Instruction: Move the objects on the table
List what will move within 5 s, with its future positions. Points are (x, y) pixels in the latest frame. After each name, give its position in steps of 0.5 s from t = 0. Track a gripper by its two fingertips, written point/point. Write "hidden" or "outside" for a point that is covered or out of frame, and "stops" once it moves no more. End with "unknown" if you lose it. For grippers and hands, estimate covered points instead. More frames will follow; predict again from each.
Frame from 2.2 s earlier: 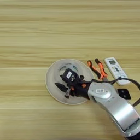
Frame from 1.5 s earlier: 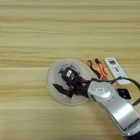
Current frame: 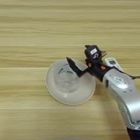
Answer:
white remote control: (117, 71) (117, 71) (117, 71) (117, 71) (117, 71) (117, 71) (118, 70) (120, 70) (119, 68) (117, 68) (117, 68)
black robot gripper: (66, 57)/(85, 46) (84, 52)/(105, 45) (101, 54)/(122, 49) (108, 60)/(127, 55) (107, 65)/(125, 60) (107, 67)/(125, 62) (107, 67)/(124, 61) (107, 67)/(124, 61) (108, 68)/(123, 64) stops

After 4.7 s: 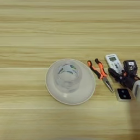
clear tape roll: (68, 77) (68, 77) (68, 77) (68, 77) (68, 77) (68, 77) (67, 77) (66, 77) (65, 78) stops
white remote control: (117, 68) (117, 69) (115, 66) (110, 64) (99, 67) (92, 71) (89, 73) (87, 74) (85, 77) stops
black robot gripper: (108, 68)/(123, 64) (108, 69)/(123, 64) (106, 66)/(122, 62) (101, 66)/(117, 61) (91, 70)/(107, 64) (84, 75)/(99, 68) (82, 76)/(96, 69) (81, 77)/(95, 70) (79, 79)/(94, 70) (79, 79)/(96, 70) (82, 76)/(100, 68)

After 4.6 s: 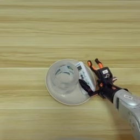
orange and black pliers: (101, 74) (101, 74) (101, 74) (101, 74) (101, 74) (101, 74) (101, 74) (101, 74) (102, 74) (103, 73) (109, 72)
black robot gripper: (79, 79)/(96, 70) (83, 75)/(101, 67) (87, 70)/(106, 65) (90, 69)/(109, 63) (93, 67)/(111, 61) (95, 67)/(113, 60) (92, 68)/(110, 61) (92, 70)/(108, 63) (93, 70)/(107, 64) (94, 70)/(105, 65) (101, 68)/(112, 65)

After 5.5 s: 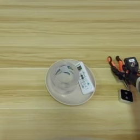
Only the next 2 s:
orange and black pliers: (119, 72) (126, 73) (132, 75) (136, 78) (136, 79)
black robot gripper: (111, 67)/(123, 65) (118, 68)/(130, 67) (124, 70)/(137, 69) (128, 73)/(139, 72) (128, 74)/(139, 73)

